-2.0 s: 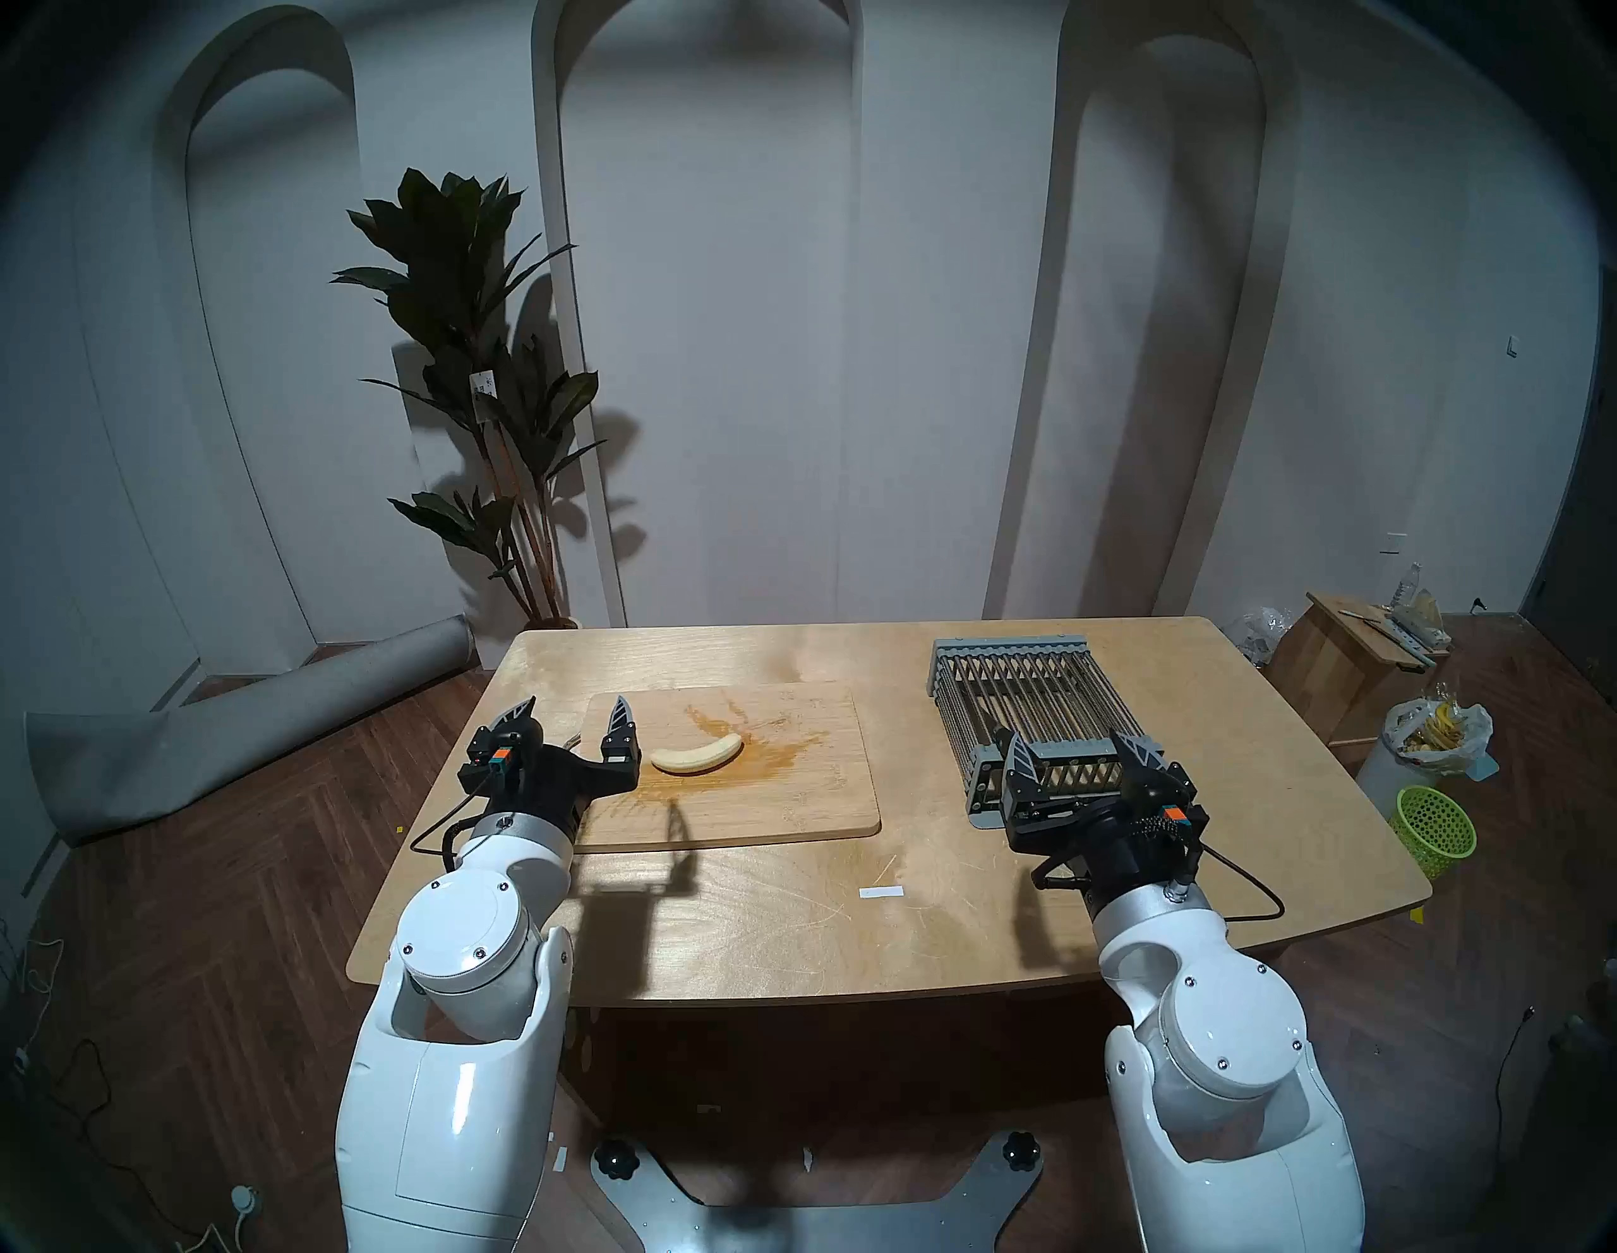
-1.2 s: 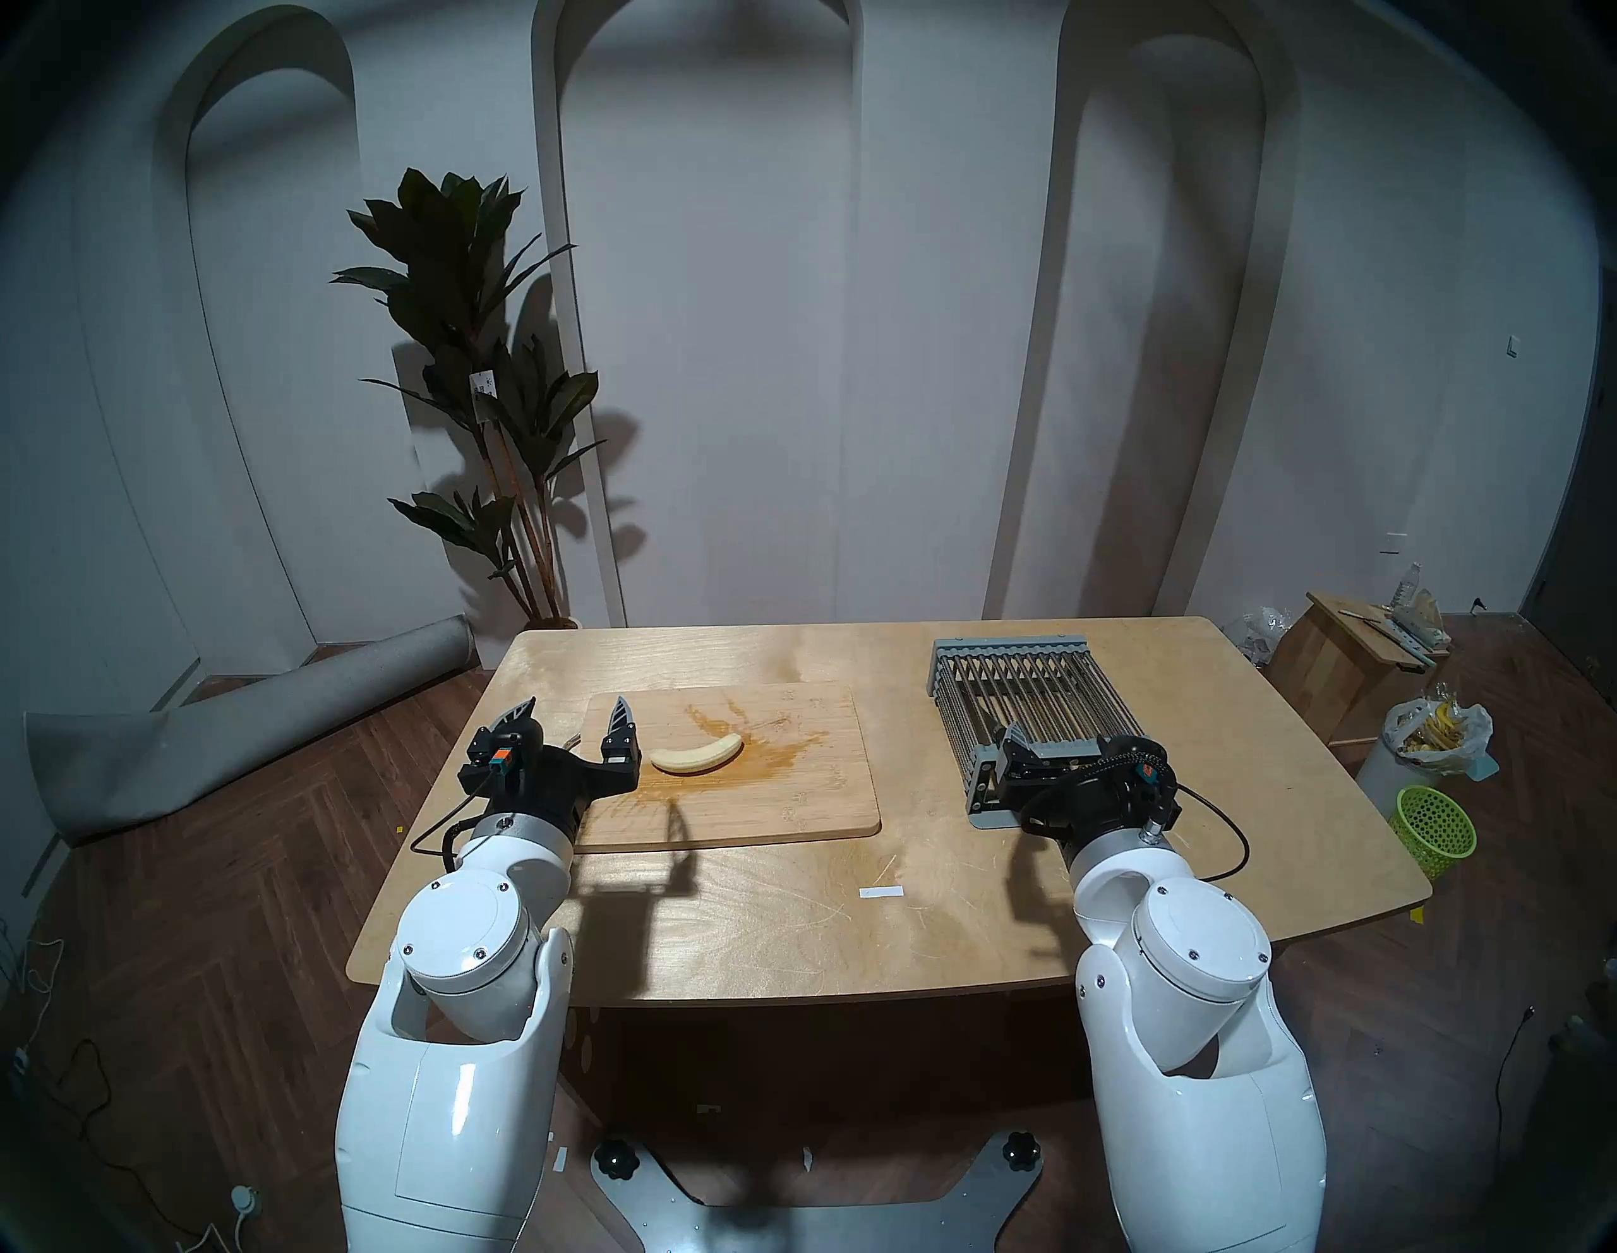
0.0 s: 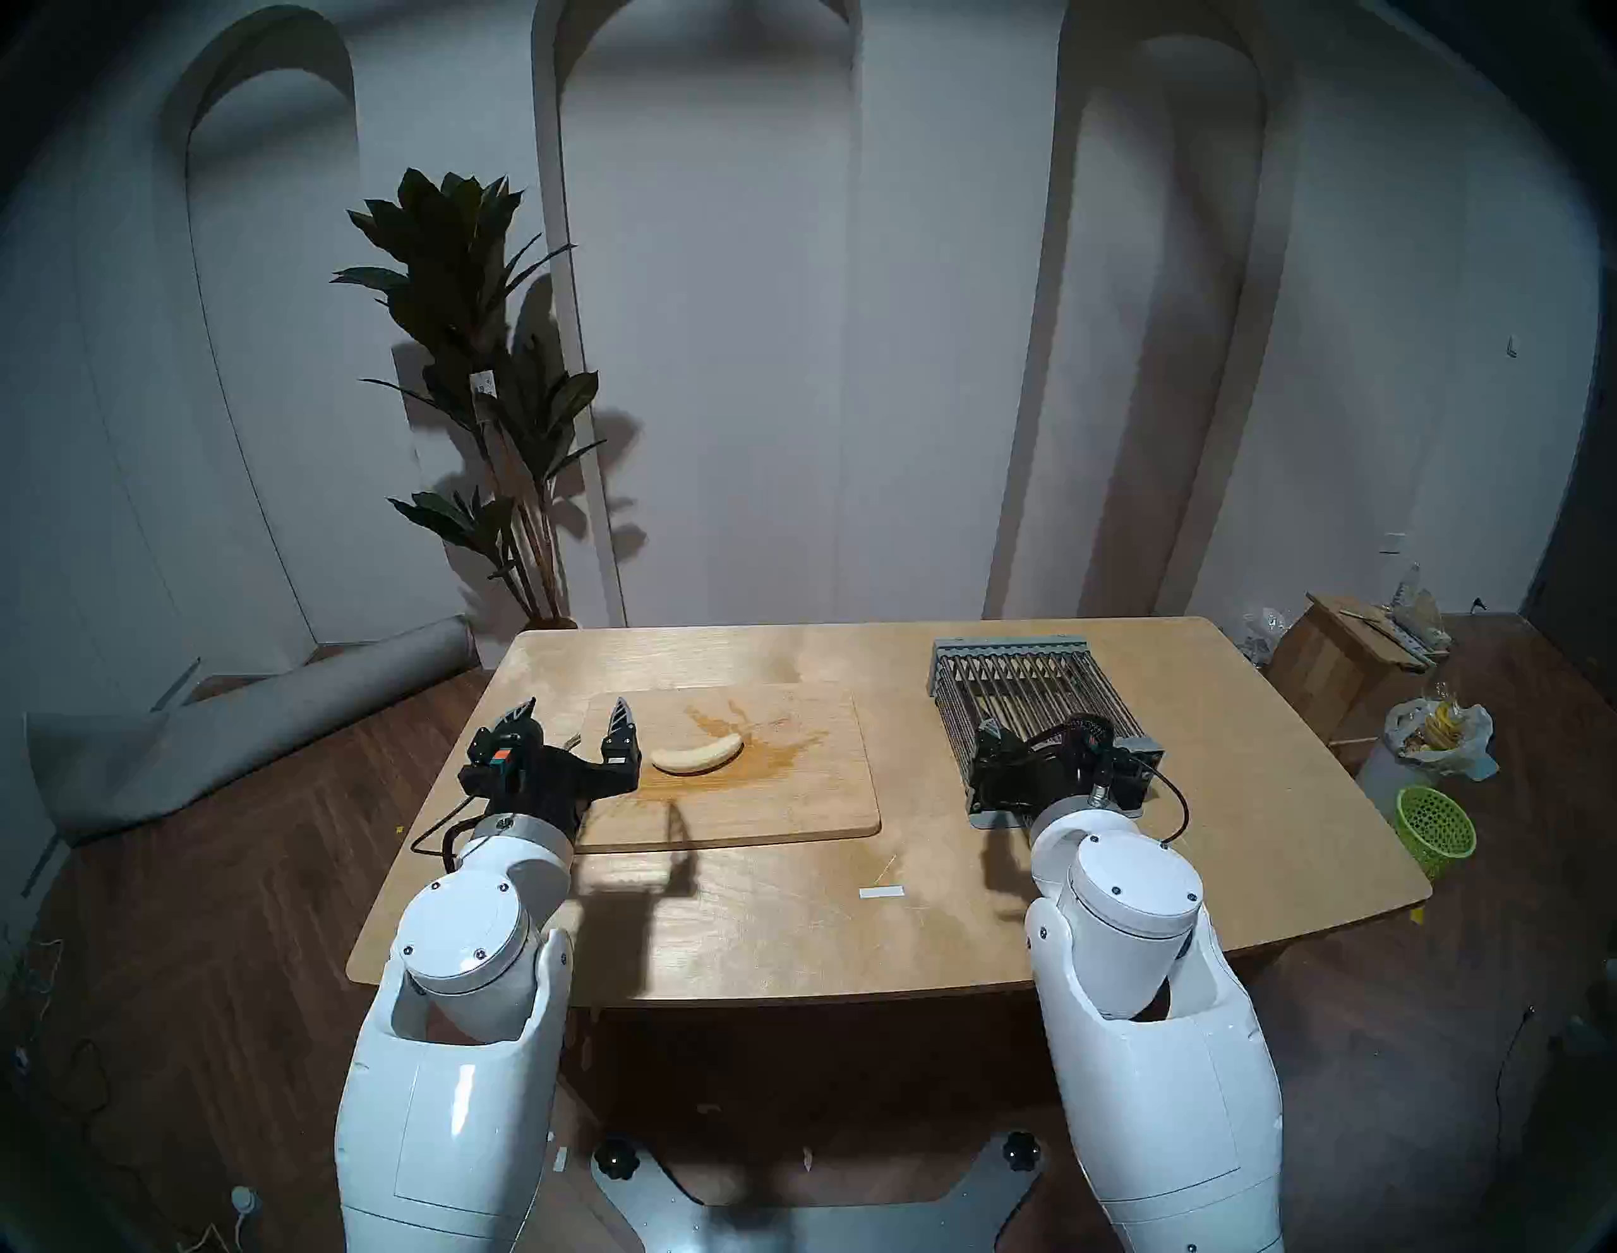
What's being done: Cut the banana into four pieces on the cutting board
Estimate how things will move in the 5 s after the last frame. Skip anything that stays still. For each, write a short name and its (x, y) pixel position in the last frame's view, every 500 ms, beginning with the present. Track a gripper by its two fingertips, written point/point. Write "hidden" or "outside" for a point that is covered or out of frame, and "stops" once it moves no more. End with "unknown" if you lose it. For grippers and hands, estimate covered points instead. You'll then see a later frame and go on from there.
robot's right gripper: (1062, 732)/(985, 722) (1061, 725)/(983, 721) (1052, 744)/(975, 740) (1045, 744)/(970, 740) (1049, 735)/(977, 733) (1032, 722)/(959, 722) (1036, 741)/(962, 741) (1049, 735)/(976, 737) (1043, 733)/(971, 737) (1022, 748)/(971, 751) (1008, 749)/(989, 749)

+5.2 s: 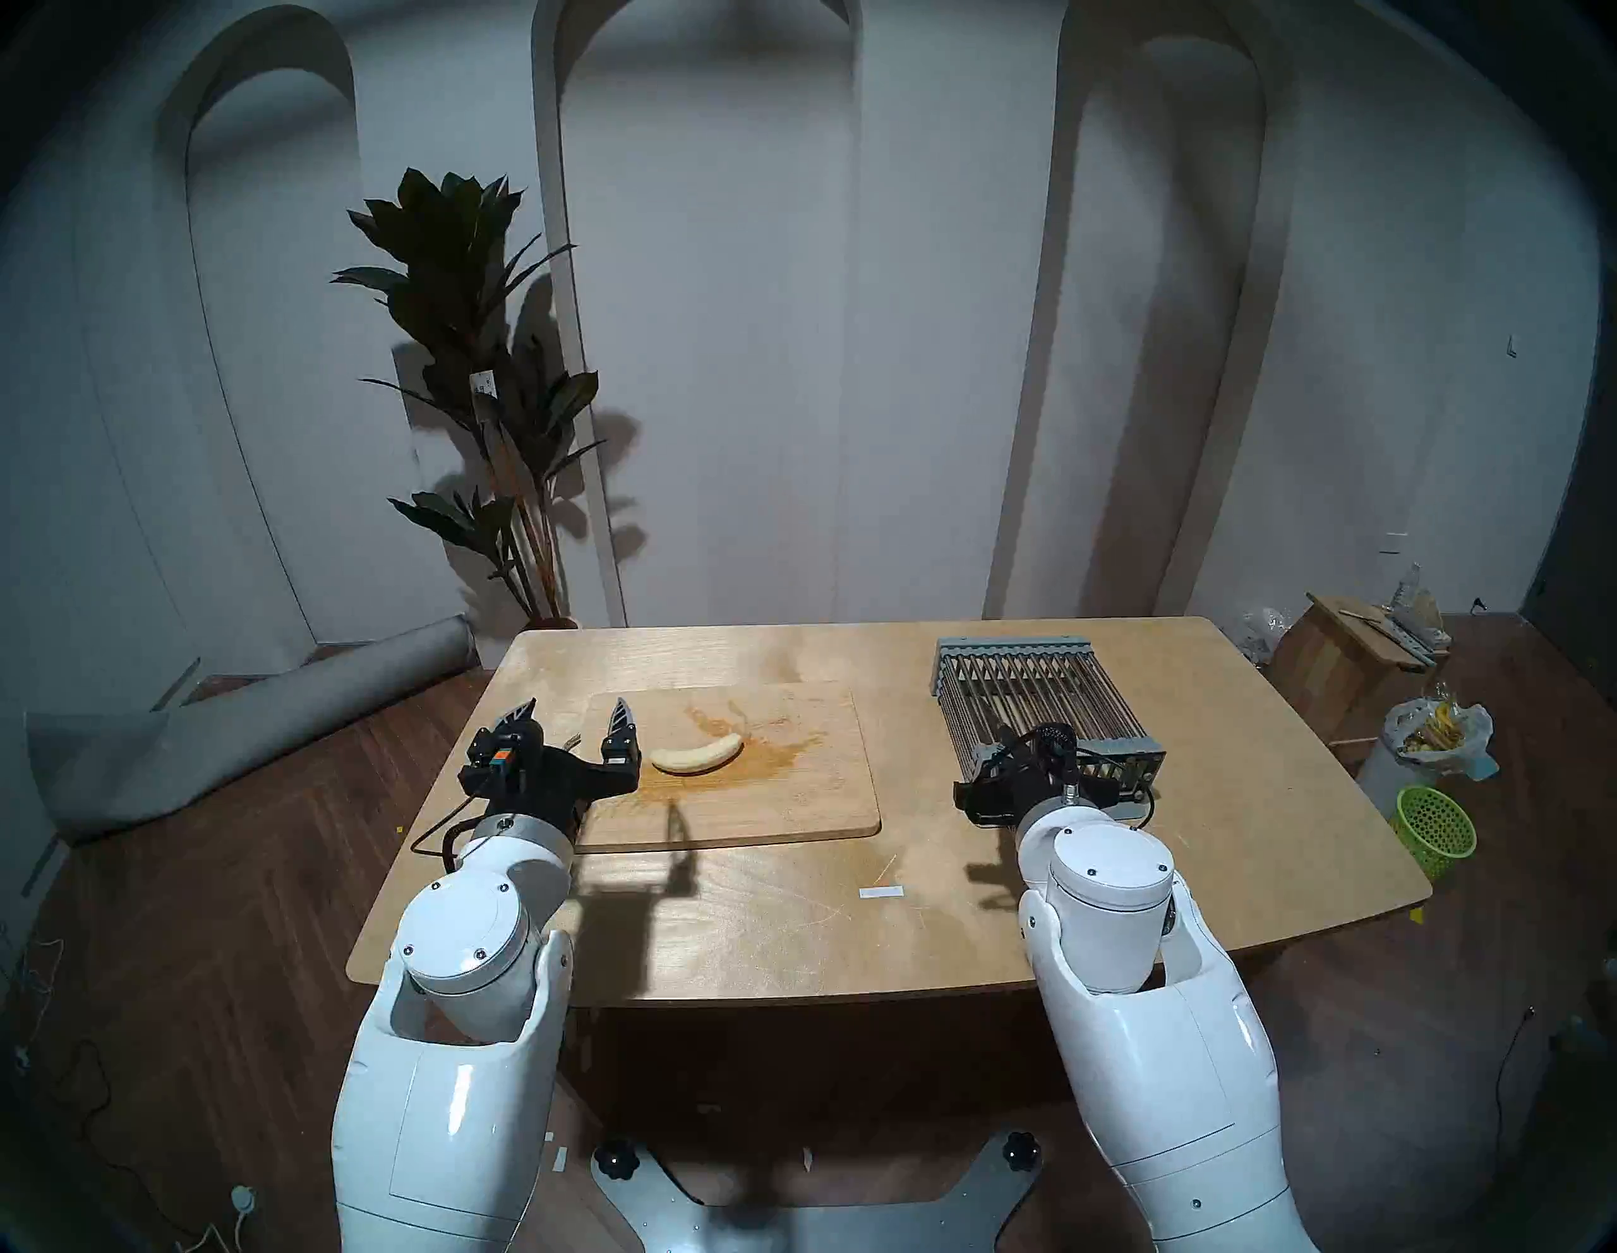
kitchen knife with black handle: (985, 733) (987, 731) (988, 720) (992, 709) (995, 699) (993, 679) (951, 658) (900, 637) (849, 652) (843, 700) (824, 730)
robot's left gripper: (528, 708)/(609, 705) (528, 708)/(609, 705) (528, 708)/(609, 706) (529, 708)/(609, 706) (529, 708)/(610, 706) (529, 708)/(610, 706) (528, 708)/(609, 706) (529, 709)/(609, 706) (529, 709)/(609, 706) (528, 708)/(609, 706) (505, 675)/(586, 673)
robot's right gripper: (1010, 745)/(991, 745) (1011, 741)/(991, 742) (1003, 725)/(983, 725) (1007, 713)/(986, 713) (1021, 704)/(1000, 703) (1012, 691)/(991, 690) (969, 641)/(947, 642) (926, 658)/(906, 664) (883, 678)/(863, 688) (882, 728)/(864, 739) (864, 774)/(848, 787)

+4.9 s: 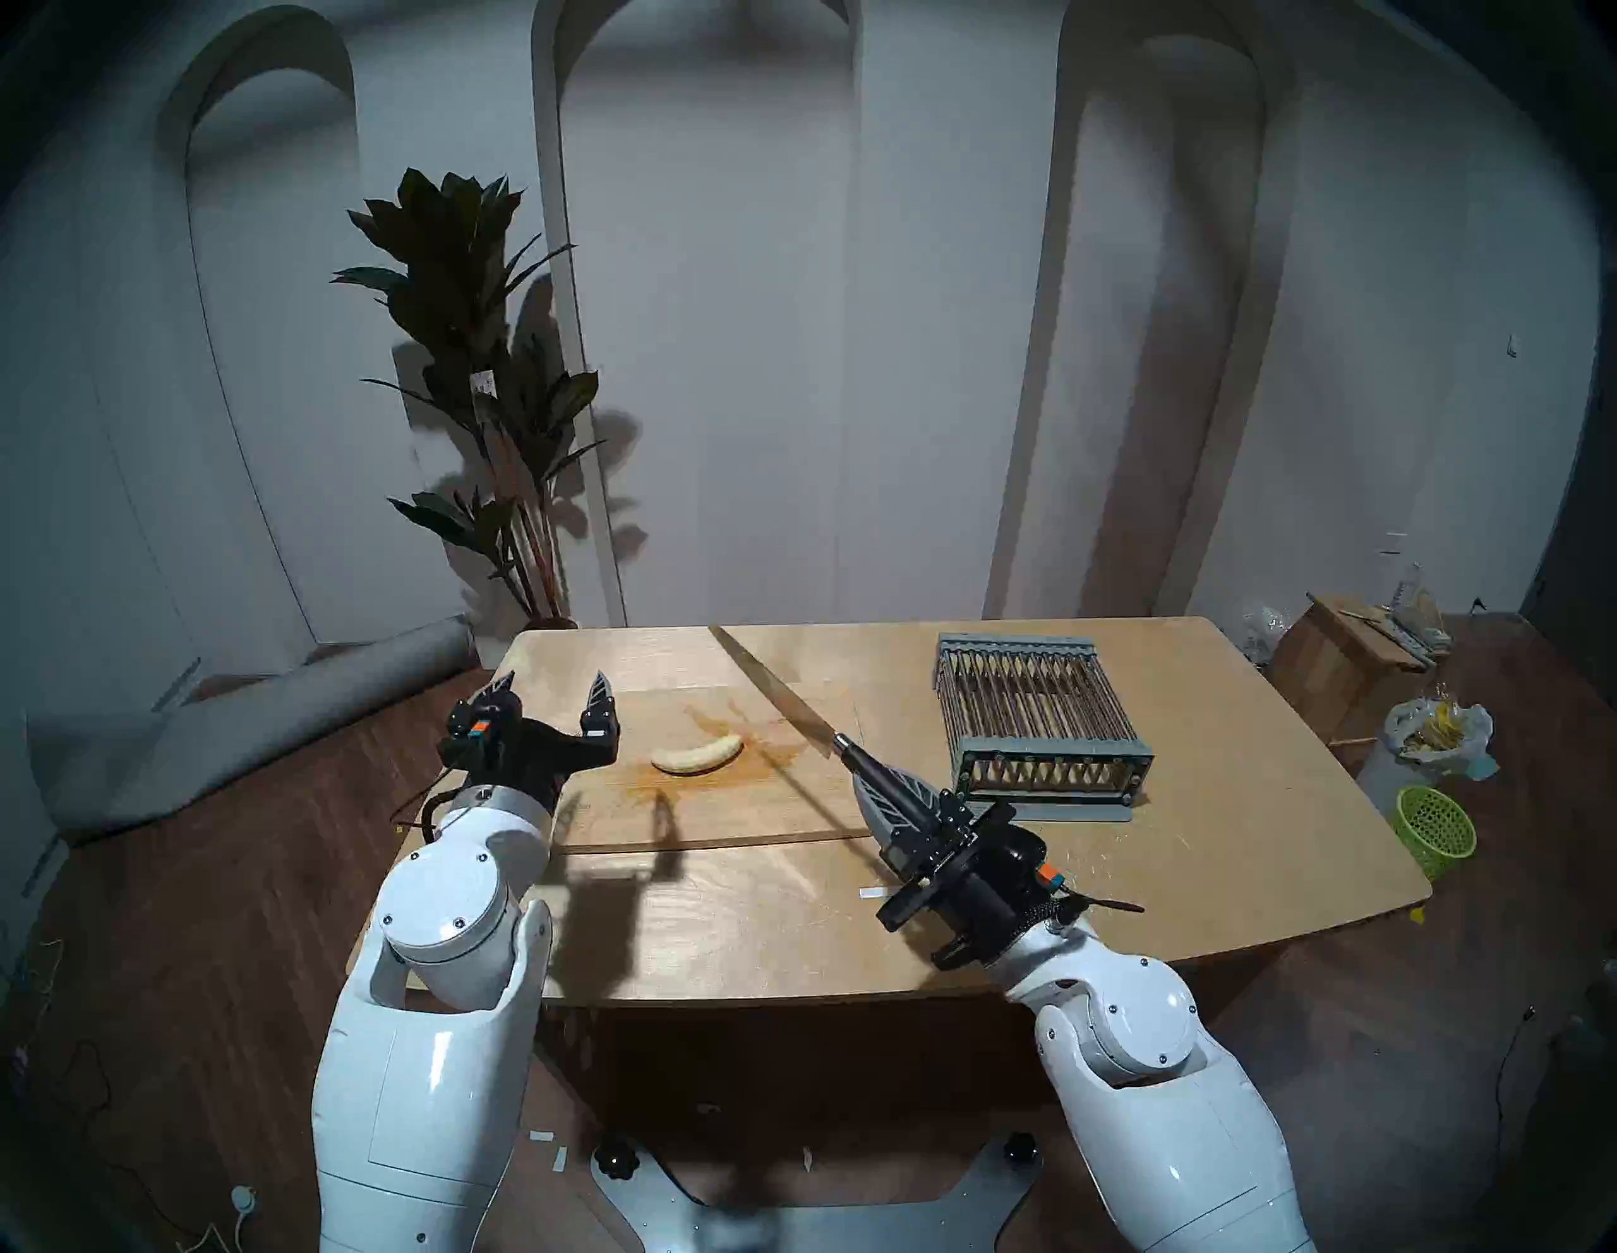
kitchen knife with black handle: (819, 733) (844, 720) (827, 733) (742, 759) (713, 772) (746, 762) (747, 765) (738, 769) (727, 765) (711, 767) (702, 770)
robot's left gripper: (506, 680)/(588, 678) (504, 666)/(585, 664) (505, 664)/(586, 663) (505, 664)/(586, 663) (505, 664)/(586, 663) (497, 646)/(578, 647) (459, 527)/(485, 531) (581, 461)/(583, 463) (665, 528)/(667, 529) (679, 604)/(680, 606) (680, 621)/(680, 623)
robot's right gripper: (865, 768)/(848, 781) (894, 752)/(880, 765) (885, 758)/(869, 770) (772, 796)/(754, 808) (745, 802)/(725, 813) (782, 800)/(761, 808) (780, 811)/(760, 820) (768, 814)/(748, 823) (754, 806)/(734, 815) (732, 801)/(712, 811) (722, 803)/(702, 812)

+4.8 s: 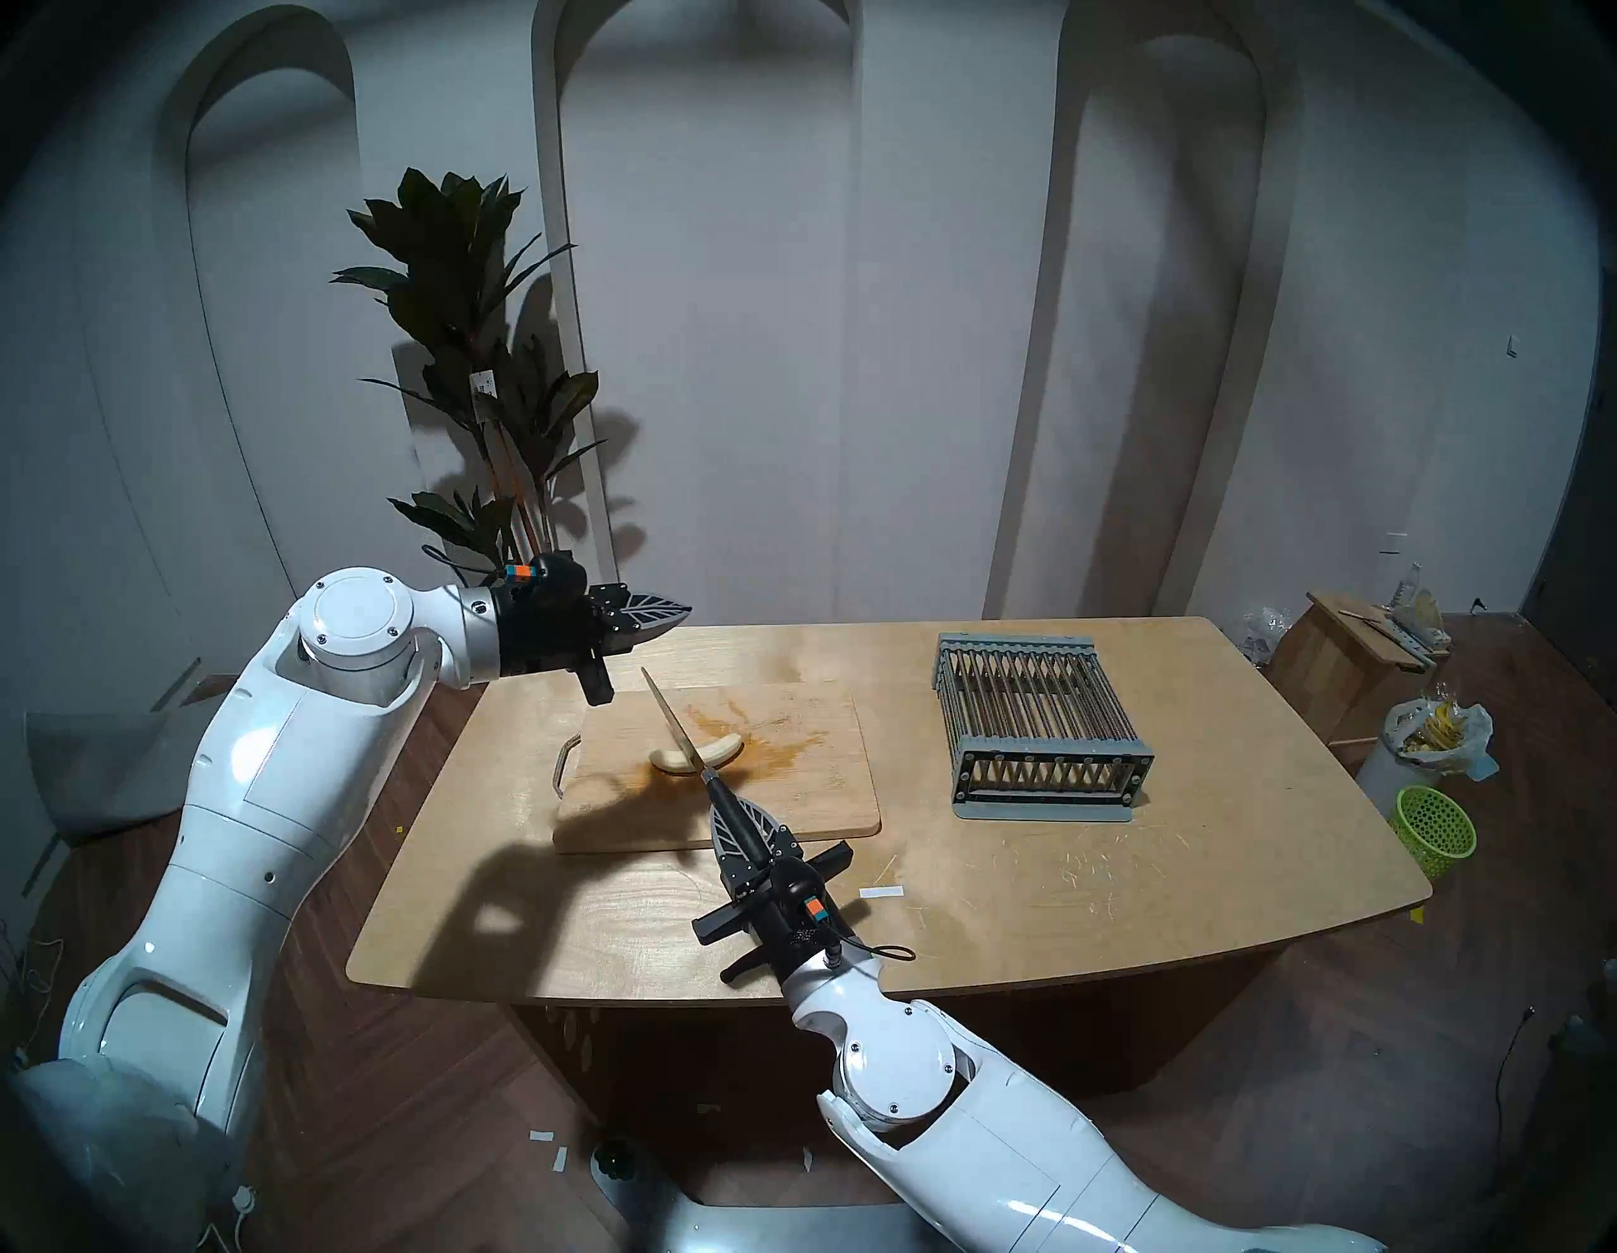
robot's left gripper: (678, 615)/(678, 617) (697, 638)/(698, 640) (747, 695)/(748, 697) (735, 681)/(735, 683) (700, 689)/(701, 691) (701, 689)/(701, 691) (701, 696)/(702, 698) (703, 709)/(703, 711) (698, 722)/(699, 723) (696, 730)/(696, 732) (692, 740)/(692, 742)
robot's right gripper: (724, 803)/(704, 813) (720, 801)/(701, 809) (714, 799)/(695, 806) (713, 802)/(693, 810) (714, 800)/(694, 807) (717, 796)/(697, 803) (712, 815)/(691, 822) (728, 830)/(707, 837) (720, 837)/(700, 843) stops

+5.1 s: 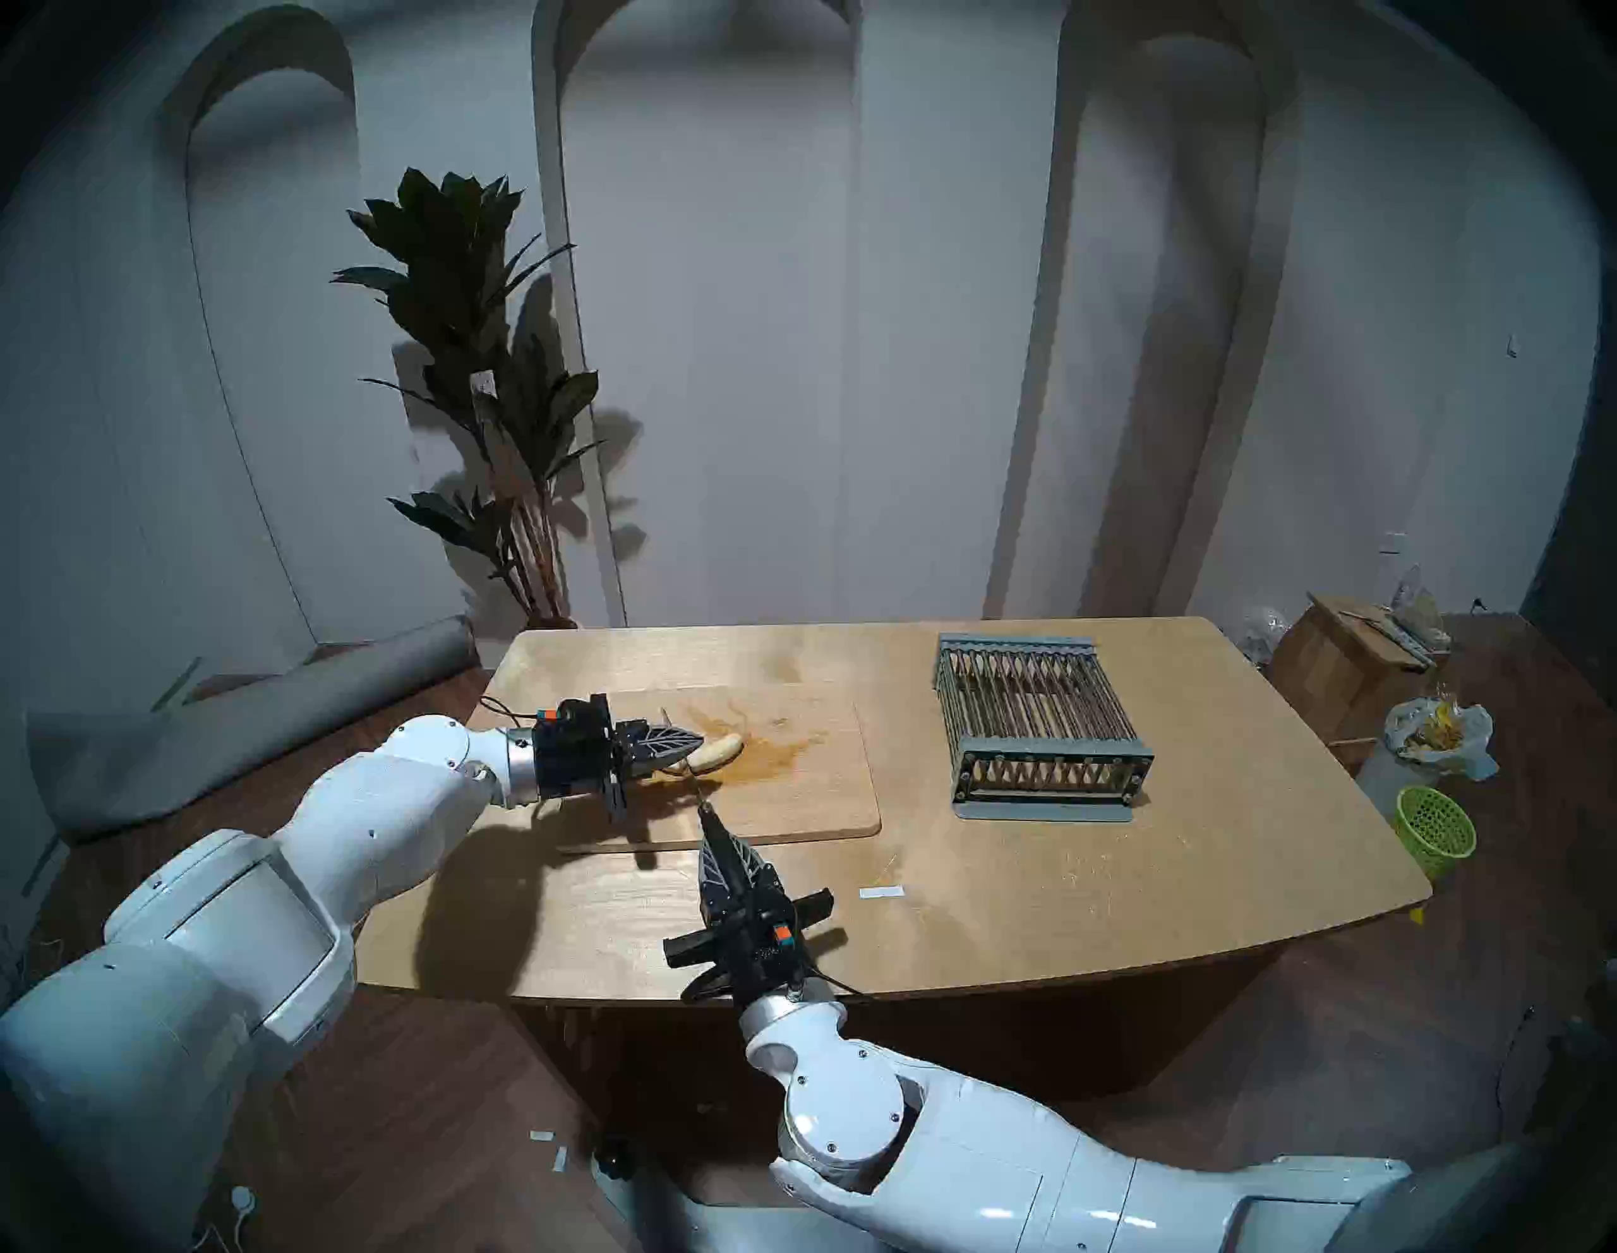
kitchen knife with black handle: (697, 798) (700, 801) (701, 803) (702, 807) (707, 800) (715, 786) (715, 781) (715, 776) (742, 778) (750, 784) (750, 789)
robot's left gripper: (691, 745)/(692, 746) (691, 754)/(692, 756) (693, 763)/(693, 765) (697, 784)/(697, 786) (696, 755)/(697, 757) (681, 725)/(682, 727) (675, 717)/(675, 719) (672, 670)/(673, 671) (683, 655)/(684, 656) (699, 671)/(699, 672) (759, 672)/(760, 674)
robot's right gripper: (716, 840)/(696, 846) (718, 841)/(697, 847) (719, 843)/(699, 849) (720, 849)/(700, 855) (722, 833)/(702, 838) (734, 834)/(714, 837) (729, 826)/(708, 829) (732, 806)/(711, 809) (763, 815)/(742, 818) (773, 825)/(753, 828) (769, 829)/(748, 832)

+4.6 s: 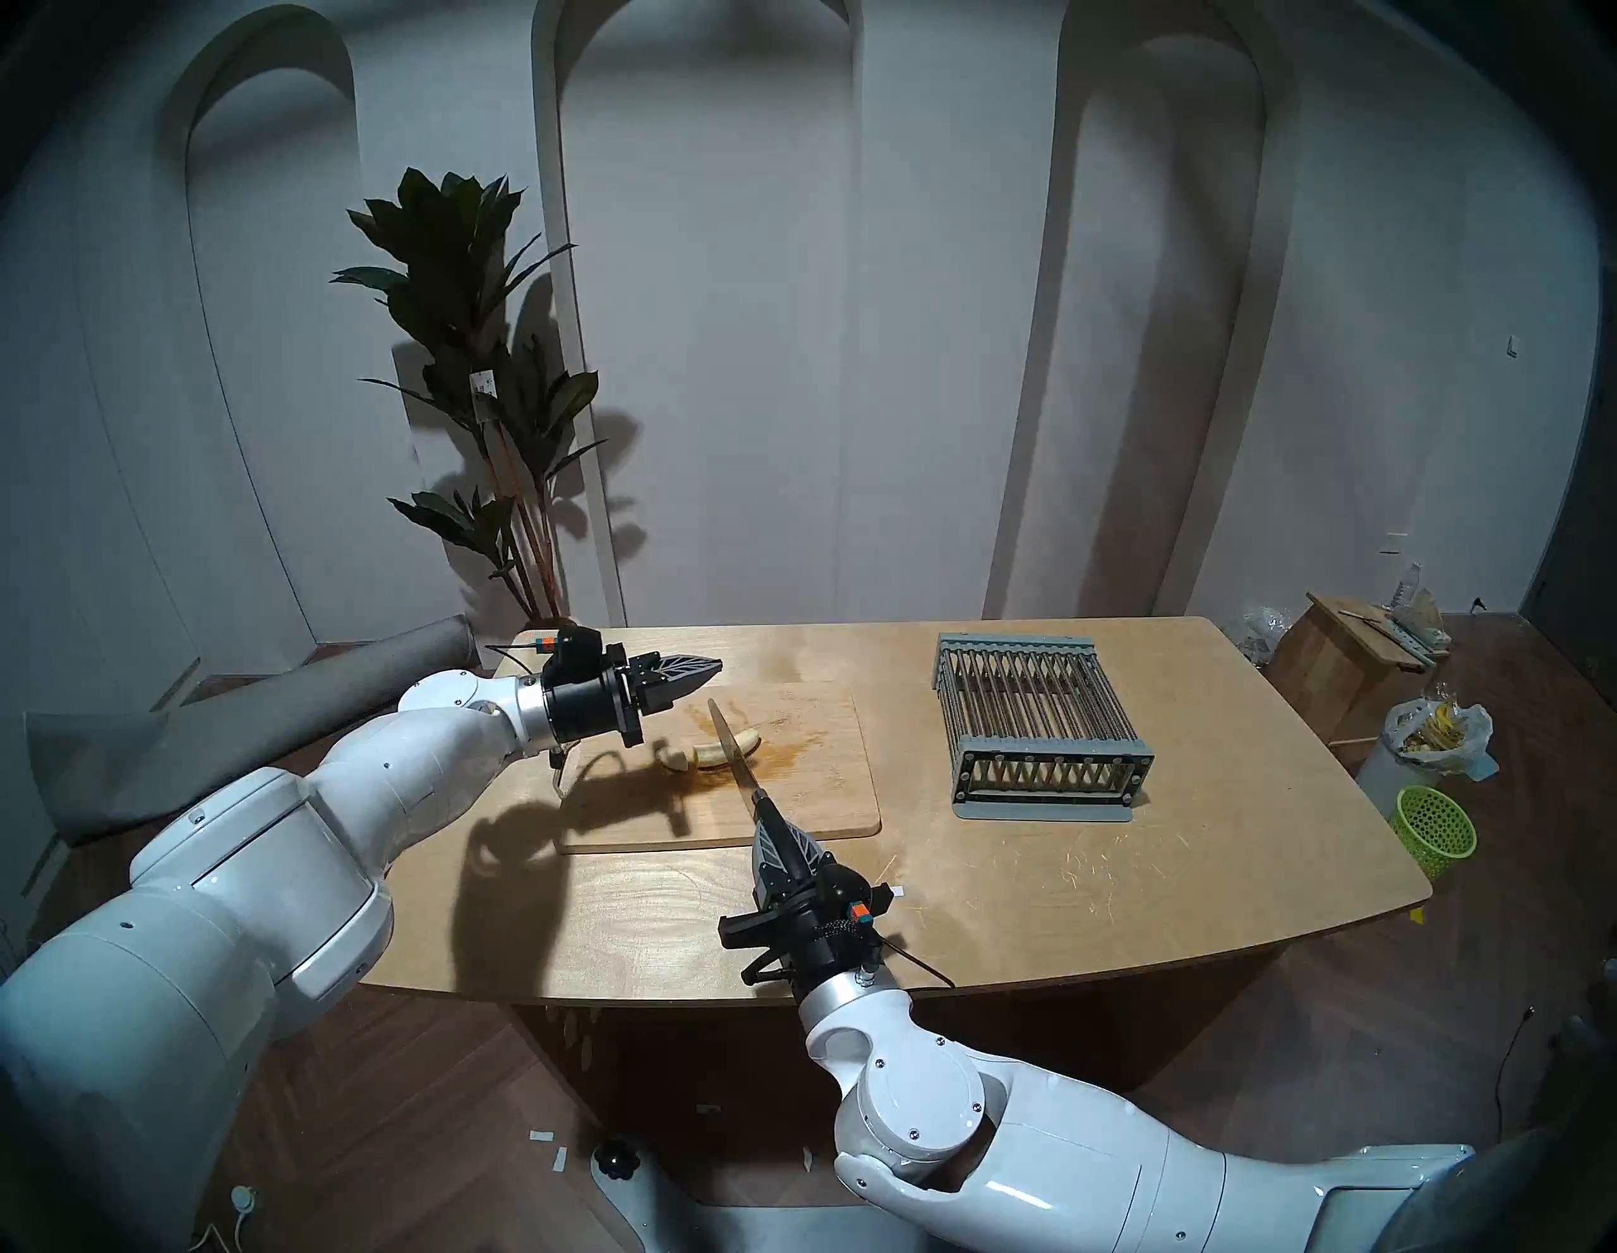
kitchen knife with black handle: (750, 786) (750, 789) (750, 793) (760, 803) (760, 809) (760, 813) (758, 817) (760, 801) (766, 789) (770, 780) (781, 779)
robot's left gripper: (710, 668)/(710, 669) (761, 687)/(761, 689) (739, 738)/(739, 740) (742, 741)/(742, 743) (751, 766)/(752, 768) (751, 784)/(751, 786) (750, 803)/(750, 805) (748, 732)/(749, 734) (737, 704)/(738, 706) (747, 672)/(748, 674) (768, 664)/(769, 665)
robot's right gripper: (771, 827)/(751, 830) (769, 828)/(748, 832) (767, 829)/(747, 833) (777, 835)/(757, 838) (777, 840)/(757, 843) (777, 848)/(757, 851) (774, 857)/(754, 860) (777, 832)/(757, 833) (776, 819)/(758, 818) (778, 807)/(759, 807) (811, 804)/(792, 804)

